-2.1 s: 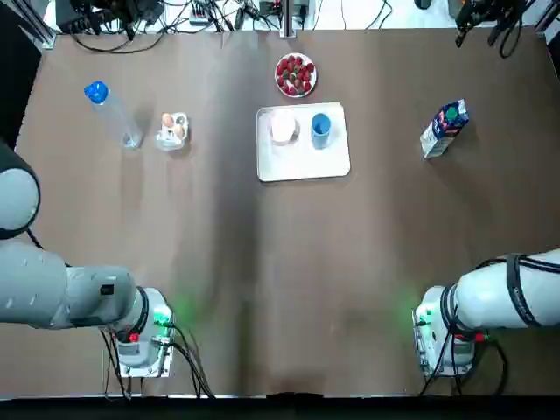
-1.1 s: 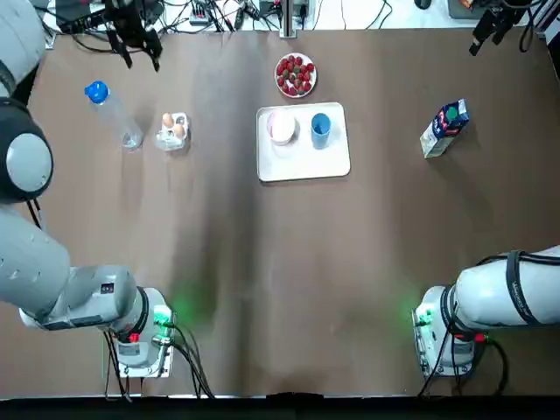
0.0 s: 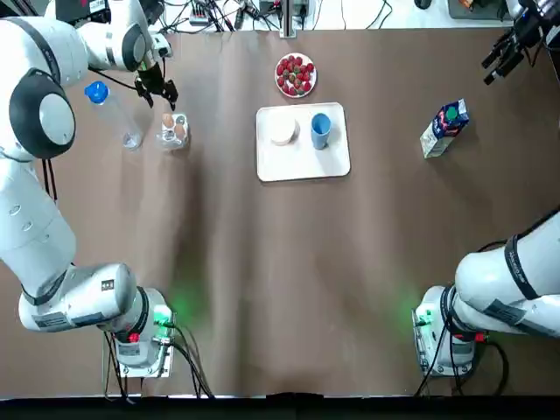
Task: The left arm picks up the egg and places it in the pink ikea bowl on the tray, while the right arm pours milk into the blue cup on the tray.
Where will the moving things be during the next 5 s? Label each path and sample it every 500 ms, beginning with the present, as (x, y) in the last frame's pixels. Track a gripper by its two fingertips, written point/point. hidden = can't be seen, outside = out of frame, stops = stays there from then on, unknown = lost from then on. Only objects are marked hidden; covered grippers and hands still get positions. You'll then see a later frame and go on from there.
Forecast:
brown egg: (168, 120) (168, 120) (168, 120) (168, 120) (169, 121) (170, 119) (168, 107) (172, 94) (211, 100) (246, 105) (268, 108)
blue and white milk carton: (444, 129) (444, 129) (444, 129) (444, 129) (444, 129) (444, 129) (444, 129) (443, 129) (439, 125) (432, 108) (421, 84)
left gripper: (151, 108)/(173, 110) (159, 118)/(180, 121) (161, 120)/(179, 123) (162, 122)/(177, 123) (164, 122)/(175, 123) (163, 120)/(175, 122) (161, 108)/(173, 110) (166, 96)/(178, 96) (204, 102)/(217, 100) (239, 108)/(252, 105) (262, 112)/(275, 107)
right gripper: (487, 83)/(484, 66) (482, 107)/(475, 85) (474, 123)/(466, 94) (465, 138)/(458, 102) (459, 143)/(452, 108) (453, 146)/(445, 113) (450, 147)/(442, 118) (448, 146)/(441, 123) (443, 140)/(438, 121) (438, 123)/(433, 105) (430, 99)/(423, 82)

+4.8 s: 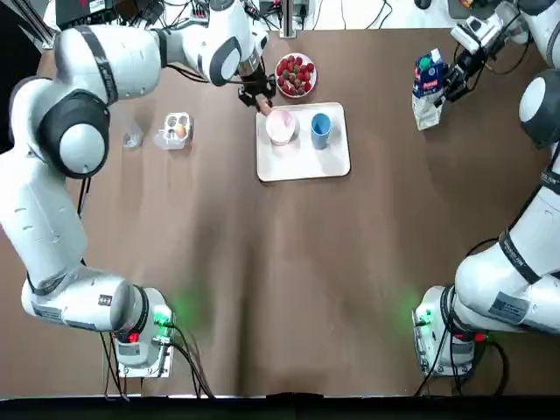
brown egg: (265, 108) (272, 108) (278, 118) (285, 125) stops
blue and white milk carton: (428, 89) (410, 77) (388, 83) (371, 98) (363, 109) (366, 108) (387, 91) (420, 78) (440, 95) (440, 111) (441, 115)
left gripper: (259, 111)/(271, 107) (267, 114)/(279, 108) (271, 119)/(285, 114) (264, 112)/(286, 104) (233, 84)/(257, 78) (188, 63)/(217, 64) (152, 51)/(183, 55) (125, 41)/(158, 45) (118, 40)/(150, 45) (109, 43)/(142, 45) (111, 45)/(144, 47)
right gripper: (436, 105)/(429, 87) (421, 89)/(416, 74) (401, 94)/(398, 78) (383, 106)/(382, 89) (376, 115)/(375, 97) (378, 114)/(377, 96) (399, 98)/(396, 83) (428, 89)/(423, 75) (443, 108)/(438, 91) (441, 123)/(438, 106) (441, 127)/(438, 110)

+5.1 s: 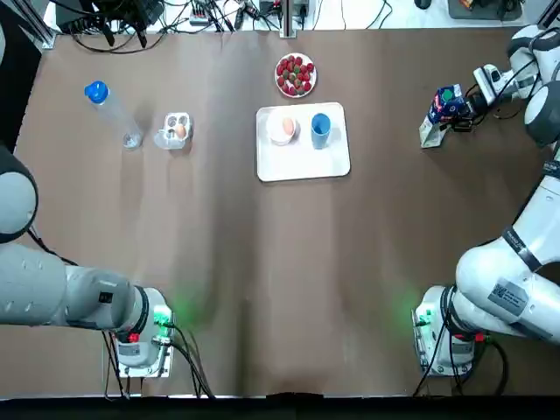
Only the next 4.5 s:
right gripper: (441, 129)/(438, 111) (442, 131)/(439, 112) (449, 136)/(439, 108) (453, 135)/(441, 104) (457, 129)/(448, 96) (461, 128)/(454, 94) (471, 114)/(463, 85) (484, 84)/(473, 69) (480, 49)/(476, 39) (458, 30)/(472, 24)

